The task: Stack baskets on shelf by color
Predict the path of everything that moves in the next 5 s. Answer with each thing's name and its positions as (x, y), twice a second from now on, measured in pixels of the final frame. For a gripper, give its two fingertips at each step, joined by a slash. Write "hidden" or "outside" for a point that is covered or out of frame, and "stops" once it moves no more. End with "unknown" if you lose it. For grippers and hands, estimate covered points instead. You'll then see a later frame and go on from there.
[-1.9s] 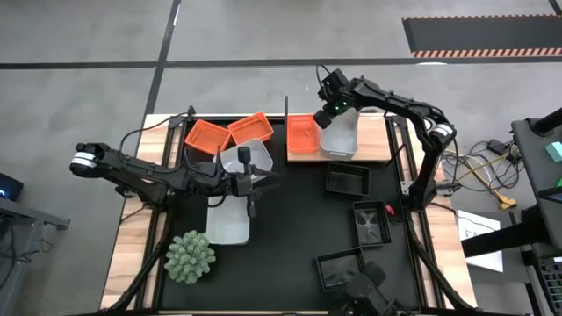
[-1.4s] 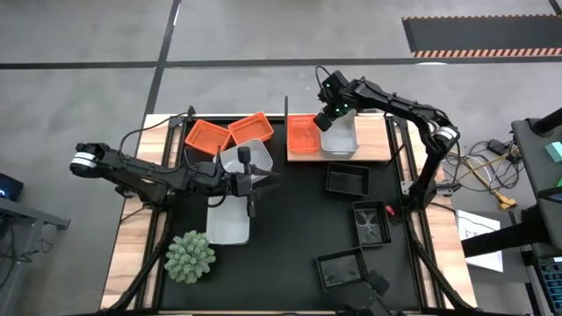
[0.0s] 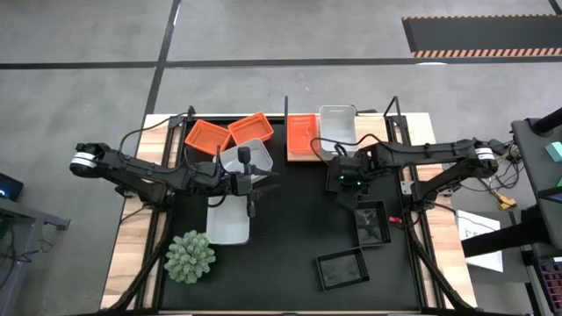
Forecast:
black plastic basket: (348, 179) (348, 179) (348, 179) (347, 179) (346, 178) (344, 177) (350, 171) (356, 164) (365, 159) (374, 159) (376, 158)
right gripper: (333, 186)/(338, 195) (329, 184)/(336, 190) (326, 182)/(333, 185) (323, 180)/(331, 182) (323, 182)/(328, 184) (323, 183)/(326, 185) (336, 182)/(338, 183) (348, 180)/(351, 181) (362, 178)/(365, 180) (371, 177)/(374, 179) (373, 175)/(376, 177)

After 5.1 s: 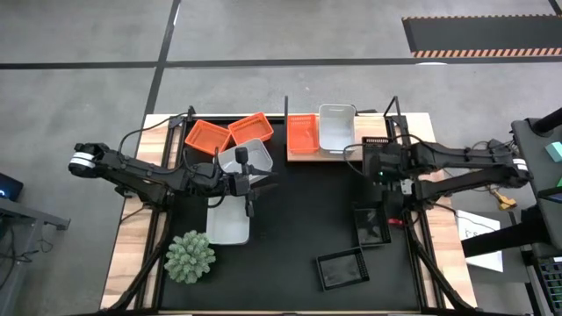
black plastic basket: (376, 158) (376, 152) (376, 147) (375, 141) (374, 138) stops
left gripper: (278, 174)/(278, 184) (278, 174)/(278, 184) (278, 174)/(278, 184) (278, 174)/(278, 184) (278, 174)/(278, 184) (278, 174)/(278, 184) (278, 174)/(278, 184) (278, 173)/(278, 184) (279, 177)/(279, 188) (273, 190)/(272, 201) (256, 208)/(250, 219)
right gripper: (373, 175)/(376, 176) (373, 168)/(376, 170) (373, 162)/(376, 163) (373, 156)/(375, 158) (371, 153)/(373, 154) (369, 149)/(374, 152) (365, 151)/(371, 157) (354, 165)/(359, 174) (346, 187)/(350, 196) (351, 195)/(355, 204) (354, 194)/(358, 204)

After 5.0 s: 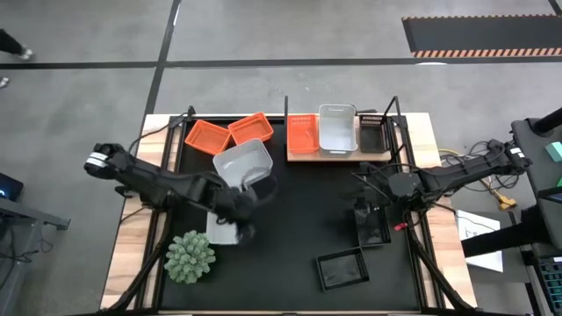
grey plastic basket: (228, 216) (228, 216) (228, 216) (228, 216) (240, 219) (255, 224) (309, 192) (328, 127) (332, 115) stops
left gripper: (256, 208)/(250, 219) (233, 233)/(227, 244) (227, 236)/(221, 246) (224, 239)/(221, 244) (232, 239)/(230, 242) (244, 238)/(242, 241) (295, 207)/(294, 210) (321, 146)/(320, 148) (326, 135)/(326, 138) (328, 137)/(328, 139) (329, 139)/(329, 141)

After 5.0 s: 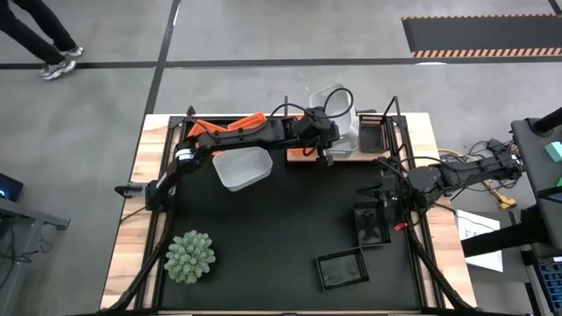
grey plastic basket: (334, 118) (334, 119) (335, 123) (338, 131) stops
left gripper: (329, 139)/(329, 141) (329, 139)/(329, 141) (329, 139)/(329, 143) (326, 146)/(326, 156) (322, 181)/(321, 192) (307, 204)/(305, 215) (298, 199)/(290, 211) (298, 199)/(289, 211) (298, 199)/(289, 211) (296, 199)/(291, 209) (295, 198)/(294, 207)
right gripper: (357, 190)/(360, 196) (357, 190)/(360, 196) (357, 190)/(360, 196) (357, 190)/(360, 196) (356, 189)/(359, 195) (349, 184)/(351, 190) (350, 184)/(354, 189) (345, 176)/(349, 180) (338, 165)/(341, 169) (337, 176)/(340, 181) (336, 187)/(340, 192)

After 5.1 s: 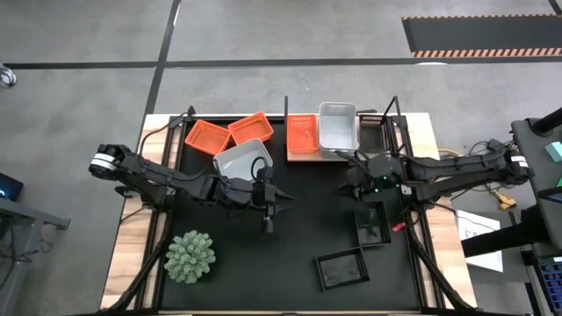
black plastic basket: (371, 224) (371, 224) (371, 224) (371, 224) (371, 224) (371, 224) (371, 223) (370, 217) (364, 190) (364, 146) (368, 112)
left gripper: (295, 198)/(294, 207) (295, 197)/(294, 206) (295, 197)/(294, 205) (295, 196)/(294, 205) (294, 191)/(293, 200) (293, 183)/(293, 193) stops
right gripper: (335, 189)/(340, 195) (349, 206)/(353, 214) (362, 224)/(366, 233) (370, 233)/(374, 242) (372, 239)/(376, 248) (370, 239)/(372, 248) (369, 239)/(371, 247) (367, 236)/(369, 239) (362, 209)/(364, 212) (362, 164)/(364, 166) (366, 130)/(369, 131)

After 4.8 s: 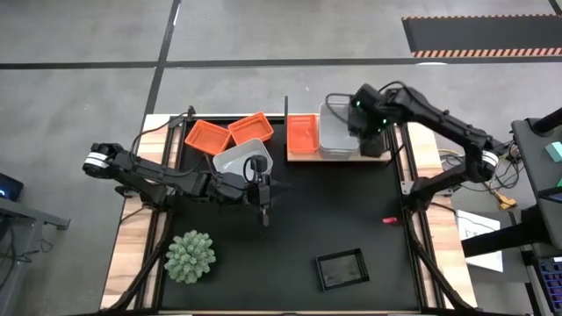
black plastic basket: (364, 116) (372, 114) (374, 122) (375, 129) stops
left gripper: (292, 185)/(292, 194) (291, 185)/(291, 194) (291, 185)/(291, 194) (291, 185)/(291, 194) (291, 185)/(291, 194) (291, 185)/(290, 194) (289, 179)/(288, 189) (278, 169)/(279, 179) (263, 164)/(268, 174) (257, 165)/(262, 174) (257, 167)/(262, 174)
right gripper: (362, 133)/(364, 135) (369, 131)/(372, 133) (371, 139)/(373, 141) (371, 145)/(374, 147) (369, 146)/(373, 149) (367, 145)/(373, 152) (359, 171)/(363, 180) (351, 194)/(354, 202) (350, 201)/(353, 209) stops

